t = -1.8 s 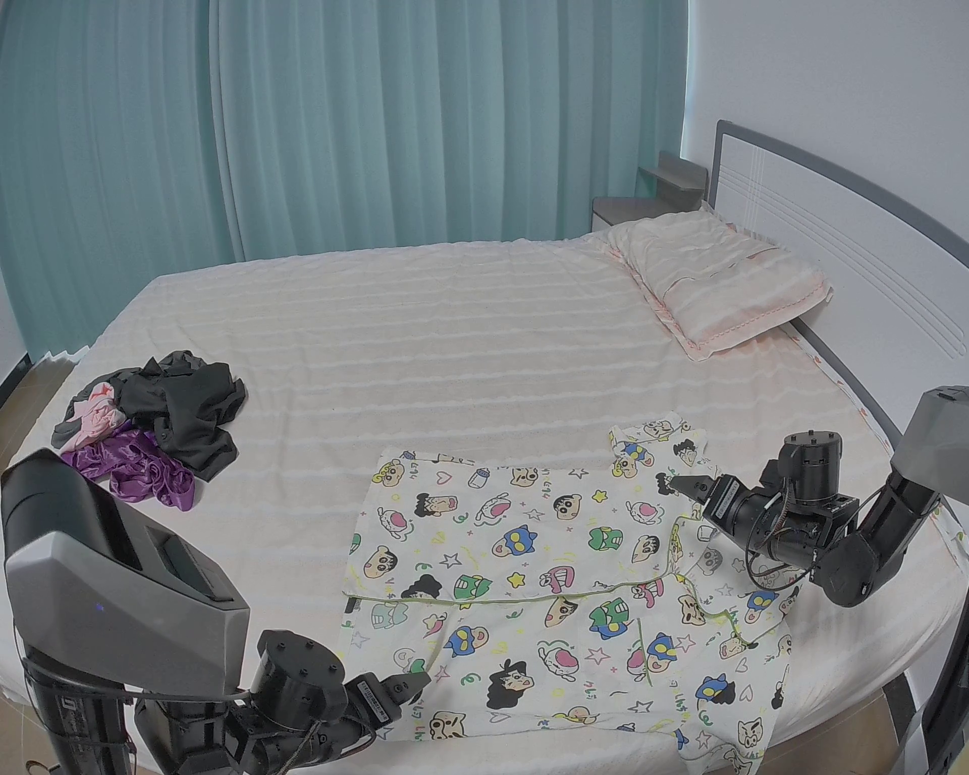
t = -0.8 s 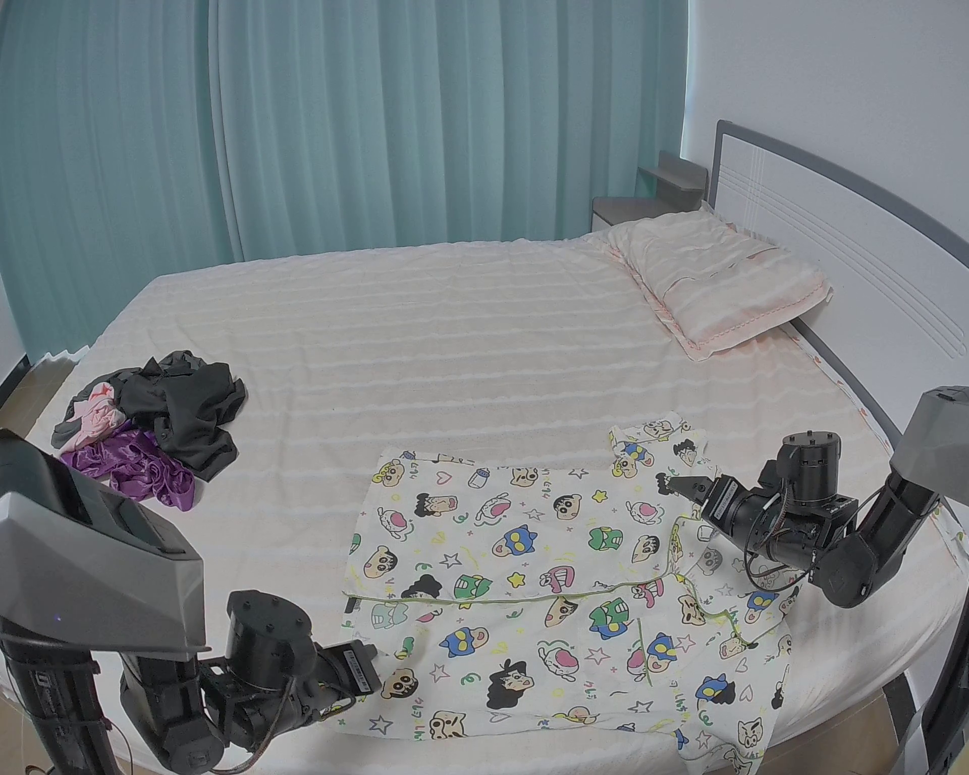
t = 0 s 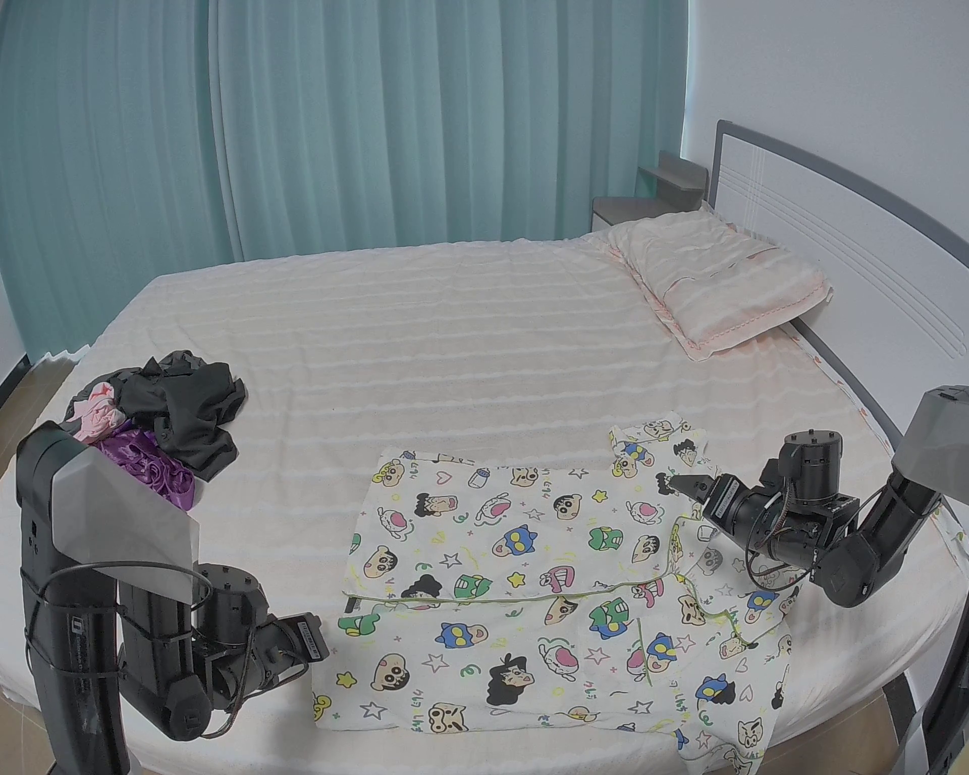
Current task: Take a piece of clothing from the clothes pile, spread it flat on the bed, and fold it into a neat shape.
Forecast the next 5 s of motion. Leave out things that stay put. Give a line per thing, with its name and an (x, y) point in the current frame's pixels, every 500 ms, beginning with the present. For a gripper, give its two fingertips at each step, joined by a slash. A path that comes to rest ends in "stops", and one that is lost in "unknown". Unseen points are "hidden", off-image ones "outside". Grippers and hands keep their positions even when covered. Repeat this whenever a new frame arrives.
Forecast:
robot's left gripper: (312, 620)/(316, 619) (300, 619)/(356, 603) (322, 619)/(370, 604) (346, 606)/(348, 606) (340, 585)/(343, 584) (323, 620)/(377, 615) (351, 623)/(410, 624) (386, 660)/(451, 673) (388, 693)/(454, 709) (386, 678)/(453, 686) (384, 665)/(450, 663)

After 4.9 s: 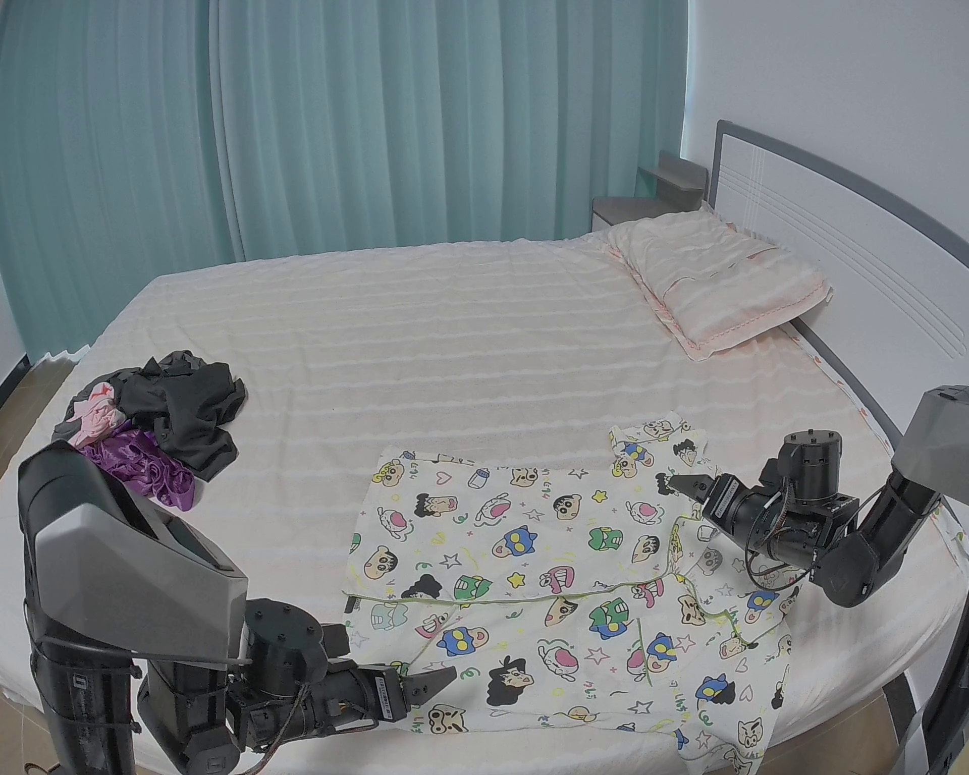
robot's left gripper: (383, 667)/(451, 671) (358, 667)/(421, 652) (342, 683)/(401, 655) (355, 674)/(402, 651) (360, 647)/(363, 645) (343, 600)/(346, 600) (328, 592)/(331, 591) (325, 584)/(327, 583) (289, 590)/(340, 563) (290, 587)/(333, 547) (295, 592)/(339, 553)
robot's right gripper: (673, 481)/(716, 518) (673, 482)/(716, 518) (673, 482)/(716, 518) (673, 482)/(716, 518) (673, 481)/(716, 518) (673, 482)/(716, 518) (672, 484)/(715, 519) (671, 484)/(715, 520) (709, 477)/(753, 507) (768, 511)/(813, 526) (751, 526)/(788, 536)

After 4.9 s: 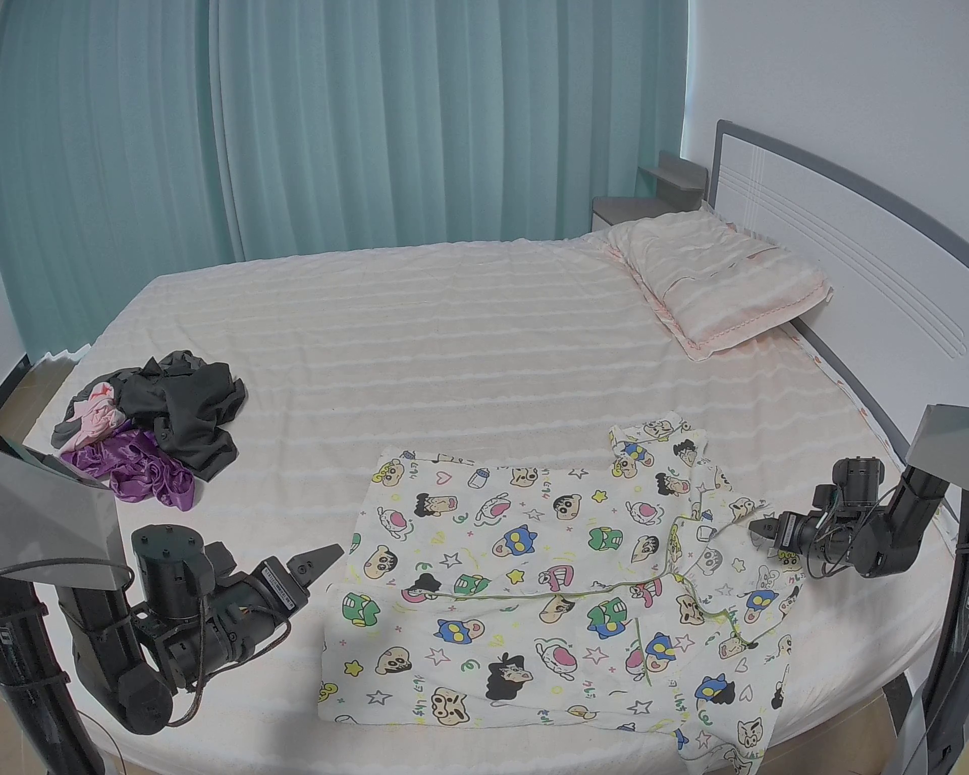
cartoon print pajama shirt: (568, 592) (571, 591) (573, 590) (575, 589) (571, 560) (567, 531) (567, 525) (566, 519) (568, 513) (568, 512) (568, 498)
robot's left gripper: (295, 591)/(338, 552) (300, 598)/(343, 559) (304, 605)/(349, 567) (313, 612)/(359, 575) (333, 645)/(381, 608) (334, 664)/(388, 630) (344, 636)/(399, 600) (365, 603)/(371, 598) (348, 574)/(350, 572) (348, 570)/(350, 568) (350, 565)/(352, 563)
robot's right gripper: (753, 525)/(797, 537) (791, 513)/(793, 514) (804, 507)/(806, 508) (790, 492)/(831, 513) (790, 492)/(827, 523) (772, 514)/(810, 547) (758, 526)/(797, 558) (756, 549)/(798, 572) (718, 579)/(765, 590) (730, 566)/(735, 567) (743, 511)/(747, 512)

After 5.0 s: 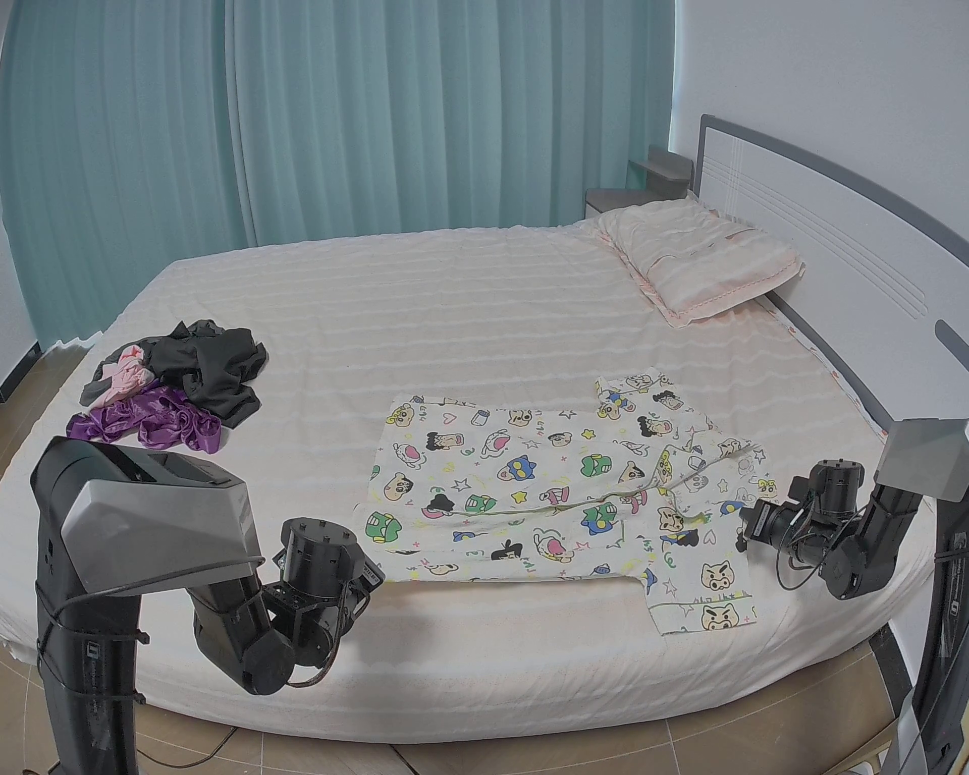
cartoon print pajama shirt: (568, 498) (568, 499) (568, 499) (568, 500) (568, 501) (568, 504) (568, 514) (568, 524) (571, 531) (573, 539) (576, 541)
robot's left gripper: (350, 565)/(352, 563) (353, 571)/(356, 569) (352, 573)/(355, 571) (352, 575)/(354, 573) (352, 575)/(355, 573) (353, 573)/(356, 571) (355, 597)/(358, 595) (358, 628)/(361, 627) (374, 652)/(377, 652) (361, 676)/(364, 676) (368, 642)/(372, 642)
robot's right gripper: (743, 511)/(747, 512) (747, 516)/(789, 530) (762, 549)/(800, 563) (716, 606)/(759, 601) (714, 609)/(748, 604) (743, 605)/(746, 605) (767, 617)/(769, 617) (784, 646)/(786, 645) (789, 678)/(791, 677) (795, 698)/(797, 696) (802, 676)/(804, 674)

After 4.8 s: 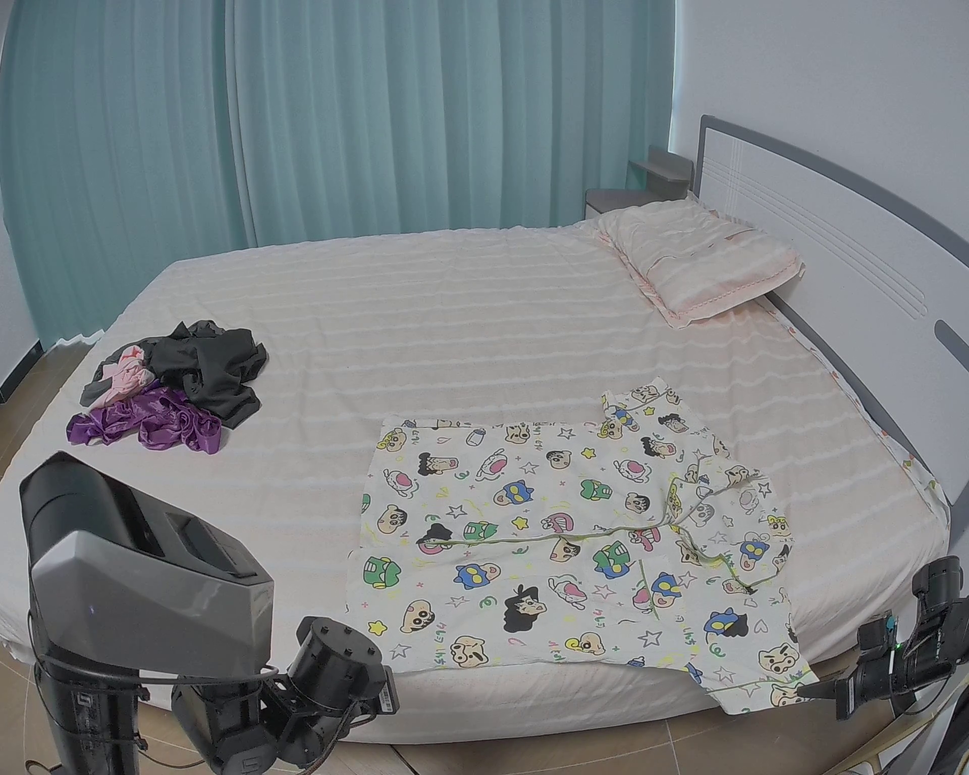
cartoon print pajama shirt: (574, 543) (578, 537) (580, 522) (578, 525) (576, 532) (574, 537) (574, 537) (574, 537) (575, 539) stops
robot's left gripper: (363, 666)/(367, 666) (366, 613)/(369, 612) (352, 592)/(355, 592) (346, 625)/(349, 624) (335, 655)/(339, 654) (337, 650)/(404, 635) (334, 674)/(406, 676) (345, 663)/(416, 662) (369, 667)/(372, 667) (363, 680)/(367, 680) (361, 678)/(364, 678)
robot's right gripper: (800, 691)/(802, 689) (807, 634)/(809, 633) (806, 578)/(808, 578) (809, 573)/(811, 573) (807, 604)/(809, 604) (806, 607)/(808, 606) (805, 607)/(807, 606) (805, 607)/(807, 606) (804, 613)/(806, 612) (801, 647)/(803, 646) (809, 668)/(811, 667)

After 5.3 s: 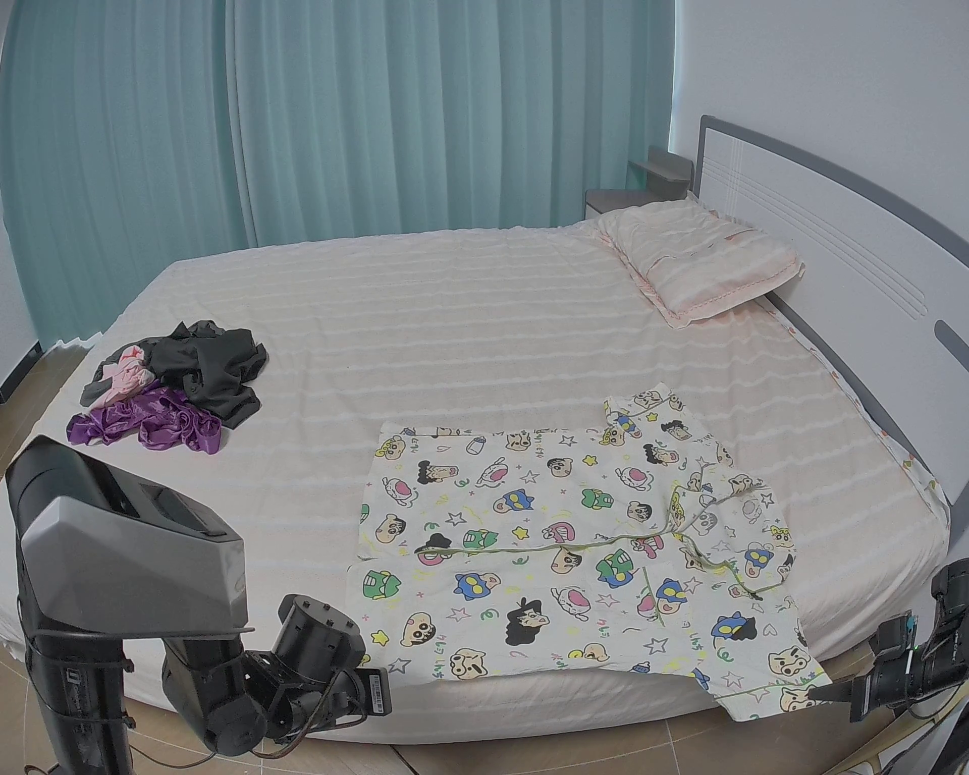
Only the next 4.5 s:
cartoon print pajama shirt: (577, 551) (577, 551) (576, 545) (575, 539) (574, 533) (574, 524) (575, 516) (575, 511) stops
robot's left gripper: (369, 677)/(373, 677) (364, 672)/(368, 672) (367, 649)/(371, 648) (363, 636)/(367, 635) (371, 657)/(375, 655) (379, 608)/(382, 606) (384, 568)/(387, 566) (386, 545)/(389, 543) (383, 530)/(386, 528) (390, 530)/(392, 527)
robot's right gripper: (811, 693)/(813, 692) (816, 686)/(817, 684) (827, 625)/(829, 624) (814, 573)/(816, 573) (805, 552)/(806, 551) (799, 521)/(801, 521) (787, 504)/(788, 505) (784, 489)/(785, 490) (773, 483)/(775, 484) (771, 473)/(772, 474)

